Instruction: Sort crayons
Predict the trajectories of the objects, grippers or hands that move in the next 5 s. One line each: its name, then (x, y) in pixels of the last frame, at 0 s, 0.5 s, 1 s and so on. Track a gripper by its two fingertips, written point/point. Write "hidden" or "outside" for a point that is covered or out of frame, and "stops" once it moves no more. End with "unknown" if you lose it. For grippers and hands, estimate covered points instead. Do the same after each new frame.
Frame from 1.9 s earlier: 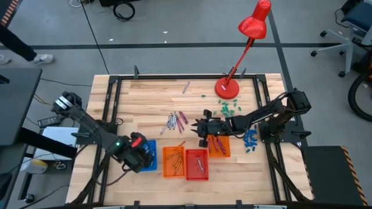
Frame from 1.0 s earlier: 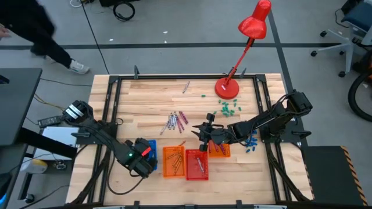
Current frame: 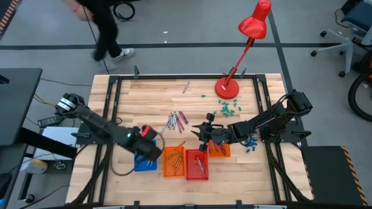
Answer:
blue crayon: (164, 128) hidden hidden hidden hidden hidden hidden hidden hidden hidden (146, 154)
robot's left gripper: (152, 141)/(154, 144) (164, 130)/(166, 132) (166, 127)/(168, 129) (165, 127)/(166, 130) (165, 128)/(165, 129) (162, 126)/(163, 126) (147, 143)/(147, 144) (145, 152)/(146, 152) (146, 149)/(149, 152) (167, 128)/(170, 130) (172, 120)/(175, 122)

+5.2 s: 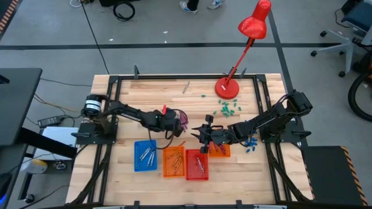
robot's left gripper: (171, 120)/(174, 122) (166, 122)/(169, 124) (166, 125)/(166, 125) (166, 127)/(166, 128) (155, 136)/(155, 136) (145, 152)/(146, 153) (142, 154)/(145, 156) (150, 145)/(153, 148) (158, 116)/(161, 120) (163, 106)/(164, 111) (170, 91)/(172, 96)
robot's right gripper: (191, 133)/(192, 129) (191, 133)/(192, 129) (191, 133)/(192, 129) (191, 133)/(192, 129) (191, 134)/(192, 129) (191, 133)/(191, 129) (191, 134)/(191, 129) (191, 134)/(192, 130) (190, 129)/(191, 125) (190, 104)/(192, 101) (191, 97)/(192, 94)

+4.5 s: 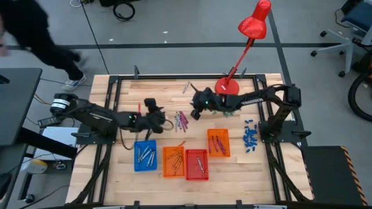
gray crayon: (186, 87) (186, 87) (186, 87) (186, 87) (186, 87) hidden hidden (187, 89) (187, 89) (189, 99) (194, 106)
robot's left gripper: (163, 106)/(164, 111) (170, 91)/(172, 96) (180, 92)/(182, 96) (183, 88)/(185, 92) (182, 87)/(184, 90) (184, 86)/(187, 89) (182, 88)/(185, 91) (182, 91)/(182, 91) (182, 91)/(182, 91) (184, 101)/(184, 102) (186, 108)/(186, 110)
robot's right gripper: (190, 104)/(192, 101) (191, 97)/(192, 94) (195, 102)/(197, 99) (197, 106)/(198, 103) stops

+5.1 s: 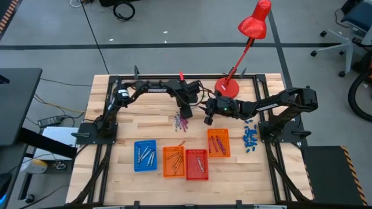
gray crayon: (195, 107) (197, 108) (198, 109) (198, 109) (212, 111) (225, 120) (238, 126) (244, 125) stops
robot's left gripper: (186, 109)/(186, 111) (187, 108)/(188, 110) (188, 109)/(188, 111) (188, 109)/(188, 110) (189, 106)/(189, 107) (189, 114)/(189, 114) (187, 121)/(187, 121) (190, 113)/(190, 113) (189, 117)/(189, 117) (188, 120)/(188, 120) (180, 129)/(180, 129)
robot's right gripper: (199, 106)/(200, 103) (201, 105)/(203, 102) (201, 106)/(203, 102) (201, 106)/(203, 102) (205, 105)/(207, 101) (209, 112)/(211, 108) (220, 112)/(222, 109) (233, 117)/(236, 115) (240, 124)/(243, 122) (243, 126)/(246, 124) (239, 126)/(242, 124)

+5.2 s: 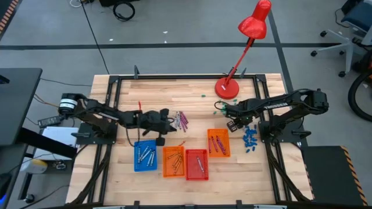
gray crayon: (245, 125) (244, 125) (239, 124) (225, 120) (203, 133) (195, 159) (192, 166) stops
robot's left gripper: (177, 130)/(177, 130) (174, 134)/(174, 134) (175, 134)/(175, 134) (176, 133)/(176, 133) (172, 132)/(172, 132) (171, 131)/(171, 131) (171, 130)/(171, 130) (173, 130)/(173, 130) (178, 124)/(178, 124) (166, 110)/(166, 110) (162, 110)/(162, 110)
robot's right gripper: (238, 127)/(241, 125) (239, 126)/(239, 126) (234, 124)/(235, 124) (225, 117)/(226, 116) (203, 135)/(204, 134) (194, 160)/(195, 159) (197, 161)/(199, 159) (201, 135)/(203, 132) (197, 122)/(199, 118) (184, 117)/(186, 114) (182, 115)/(184, 112)

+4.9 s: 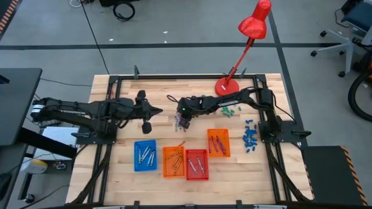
purple crayon: (184, 118) (184, 118) (184, 118) (184, 118) (184, 118) hidden hidden hidden hidden (217, 146) (217, 146)
robot's right gripper: (182, 115)/(184, 112) (186, 116)/(188, 113) (189, 118)/(190, 117) (189, 117)/(190, 116) (190, 116)/(190, 115) (196, 120)/(197, 119) (209, 126)/(210, 124) (219, 134)/(220, 132) (221, 141)/(223, 138) (200, 132)/(202, 129) (183, 123)/(185, 120)

